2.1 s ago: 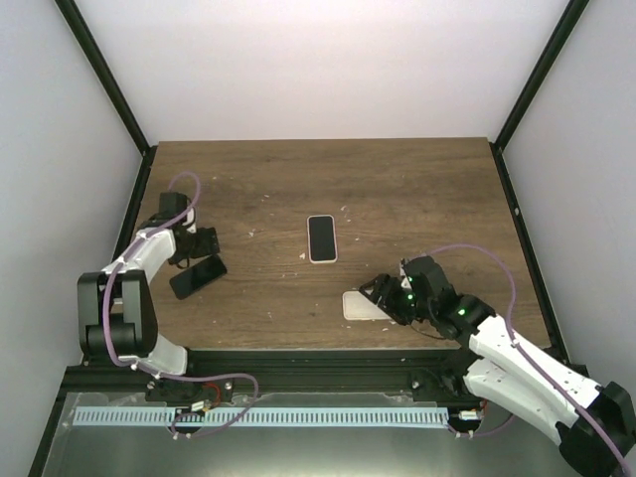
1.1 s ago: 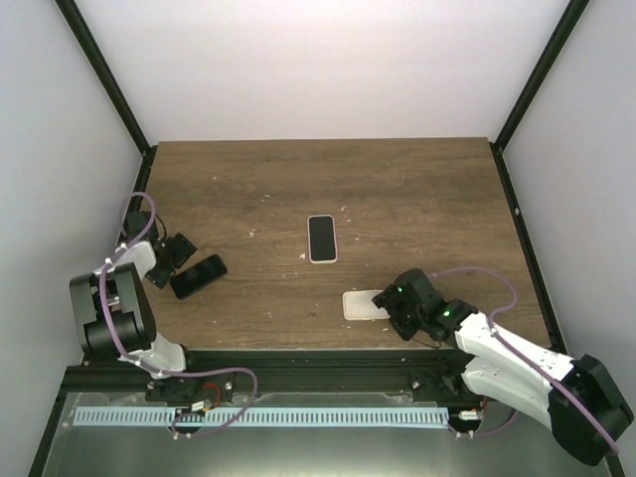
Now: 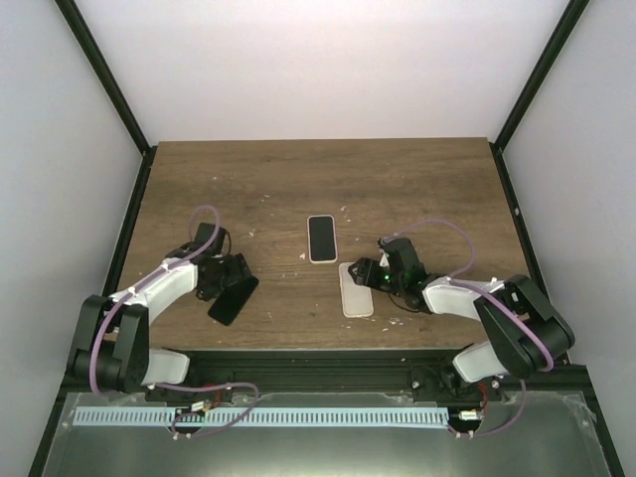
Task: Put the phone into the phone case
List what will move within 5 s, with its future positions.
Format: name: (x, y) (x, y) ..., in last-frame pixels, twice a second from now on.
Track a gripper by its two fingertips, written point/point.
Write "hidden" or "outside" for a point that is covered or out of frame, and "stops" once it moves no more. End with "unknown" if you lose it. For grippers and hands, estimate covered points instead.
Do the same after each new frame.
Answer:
black phone: (234, 299) (234, 299) (240, 301) (251, 303) (258, 305) (258, 305) (258, 306) (266, 302) (282, 295) (293, 296) (307, 298)
pale pink phone case: (356, 289) (356, 289) (356, 289) (356, 289) (356, 289) (355, 289) (353, 290) (340, 290) (327, 294) (317, 303) (317, 304)
robot's left gripper: (220, 287)/(248, 271) (210, 279)/(244, 269) (220, 293)/(253, 283) (243, 302)/(275, 297) (243, 297)/(275, 298) (243, 299)/(275, 302) (247, 299)/(274, 301) (254, 296)/(280, 297) (271, 289)/(296, 287) (282, 293)/(306, 290) (298, 291)/(323, 291)
robot's right gripper: (350, 268)/(369, 274) (355, 259)/(375, 263) (359, 259)/(379, 264) (360, 262)/(381, 267) (363, 274)/(383, 277) (362, 284)/(380, 287) (358, 283)/(370, 285) (348, 298)/(353, 298) (337, 303)/(340, 304) (324, 307)/(336, 307) (341, 295)/(362, 299)

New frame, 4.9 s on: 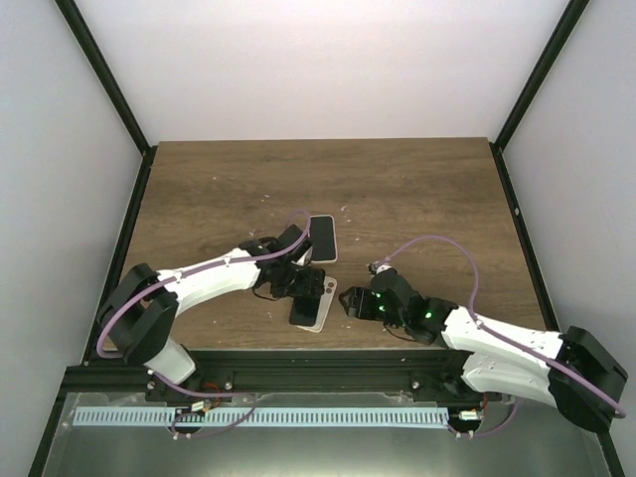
robot's left gripper: (297, 291)/(322, 291) (300, 296)/(326, 298) (301, 294)/(327, 298) (300, 295)/(329, 299) (280, 295)/(304, 295) (280, 316)/(298, 314) (287, 325)/(304, 324) (288, 328)/(301, 327) (293, 327)/(303, 326) stops
robot's right gripper: (340, 297)/(361, 300) (349, 293)/(370, 298) (350, 294)/(372, 299) (351, 295)/(373, 300) (344, 301)/(360, 303) (335, 281)/(346, 282) (329, 280)/(339, 280) (328, 282)/(337, 281) stops

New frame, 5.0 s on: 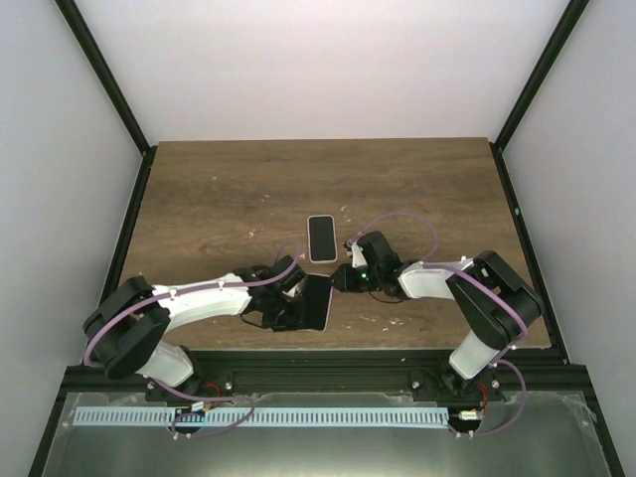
black phone: (315, 302) (318, 298) (317, 298) (314, 298) (314, 298) (311, 297) (310, 295) (308, 292) (307, 289) (309, 293) (310, 295)
pale pink phone case: (315, 302) (318, 298) (317, 298) (314, 298) (314, 298) (311, 297) (310, 295) (308, 292) (307, 289) (309, 293) (310, 295)
robot's left gripper: (298, 327)/(308, 326) (305, 317)/(318, 315) (299, 294)/(311, 293) (301, 297)/(305, 297) (300, 300)/(305, 299) (298, 299)/(303, 299) (296, 298)/(306, 296) (282, 302)/(302, 298) (281, 296)/(293, 296) (295, 287)/(299, 286) (300, 284)/(301, 284)
robot's right gripper: (328, 282)/(333, 282) (328, 285)/(332, 286) (329, 291)/(336, 292) (321, 296)/(328, 298) (318, 294)/(326, 297) (311, 297)/(317, 300) (312, 298)/(315, 300) (307, 292)/(309, 293) (312, 291)/(312, 292) (319, 295)/(318, 295) (318, 297)/(315, 299)

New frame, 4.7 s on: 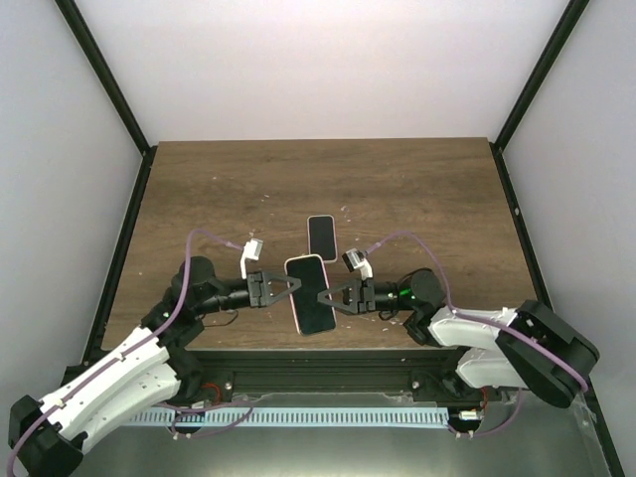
black phone: (310, 294) (310, 295) (316, 290) (317, 286) (318, 282) (319, 279) (319, 281) (318, 284) (316, 287) (316, 290) (314, 296)
pale pink phone case: (310, 294) (310, 295) (316, 290) (317, 286) (318, 282) (319, 280) (319, 281) (318, 285) (316, 288) (316, 291) (314, 297)
robot's left gripper: (299, 284)/(301, 283) (300, 284)/(301, 284) (299, 291)/(304, 286) (301, 303)/(304, 295) (305, 299)/(305, 298) (304, 303)/(306, 300) (302, 296)/(303, 296) (301, 297)/(304, 293) stops
robot's right gripper: (318, 297)/(317, 298) (316, 298)/(315, 299) (322, 291)/(321, 293) (325, 276)/(324, 278) (323, 275)/(322, 278) (320, 282)/(320, 285) (320, 282)/(319, 286) (319, 285)/(319, 288) (314, 291)/(314, 298) (316, 290)/(316, 297) (316, 296)/(317, 299)

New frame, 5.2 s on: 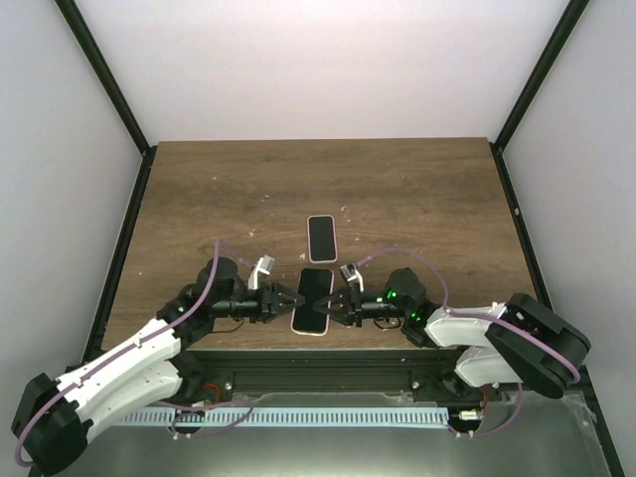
black phone: (312, 301) (296, 313) (303, 326) (304, 326) (304, 326) (304, 326) (304, 326) (304, 326) (304, 326) (307, 323) (315, 313)
pale pink phone case: (312, 302) (296, 313) (303, 326) (304, 326) (304, 326) (304, 326) (304, 326) (304, 326) (304, 326) (307, 323) (315, 313)
robot's left gripper: (297, 305)/(304, 300) (277, 305)/(289, 301) (277, 299)/(286, 296) (283, 302)/(291, 300) (281, 301)/(290, 299) (284, 302)/(288, 301) (284, 302)/(287, 301) (280, 304)/(286, 303) (282, 304)/(288, 303) (284, 310)/(287, 309) (293, 296)/(302, 293)
robot's right gripper: (314, 306)/(314, 309) (298, 318)/(300, 319) (301, 323)/(310, 327) (311, 309)/(326, 314) (316, 340)/(336, 350) (314, 345)/(327, 353) (321, 338)/(327, 342) (320, 325)/(329, 329) (312, 317)/(323, 319) (308, 316)/(313, 317) (322, 301)/(324, 302)

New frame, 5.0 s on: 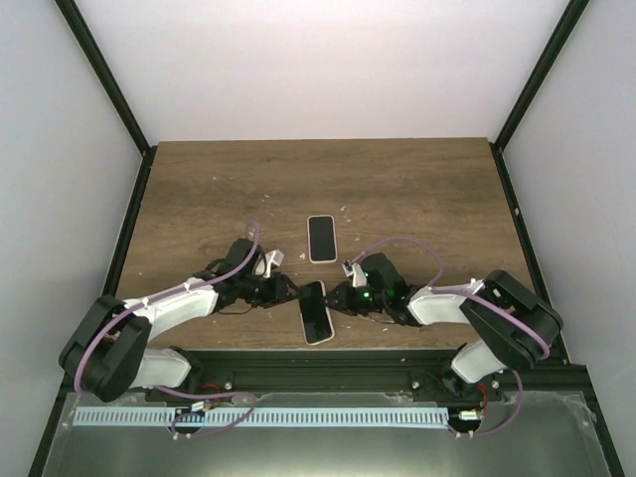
black phone: (315, 313) (318, 307) (317, 306) (316, 306) (318, 286) (318, 273) (317, 264) (319, 262) (320, 261) (318, 259) (315, 251)
pale pink phone case: (315, 313) (318, 307) (317, 306) (316, 306) (318, 286) (318, 273) (317, 264) (319, 262) (320, 261) (318, 259) (315, 251)
robot's left gripper: (293, 296)/(302, 293) (292, 279)/(301, 278) (296, 284)/(298, 284) (299, 283)/(299, 283) (298, 291)/(302, 285) (307, 292)/(307, 292) (307, 284)/(308, 283) (309, 279)/(309, 278) (308, 283)/(309, 283) (308, 282)/(309, 281) (306, 273)/(306, 272)
robot's right gripper: (322, 301)/(324, 302) (327, 292)/(328, 292) (327, 294)/(327, 294) (326, 295)/(326, 295) (330, 274)/(331, 275) (331, 264)/(331, 267) (324, 280)/(328, 289) (327, 286)/(327, 287) (331, 290)/(332, 292) (329, 289)/(330, 290) (324, 276)/(325, 276)

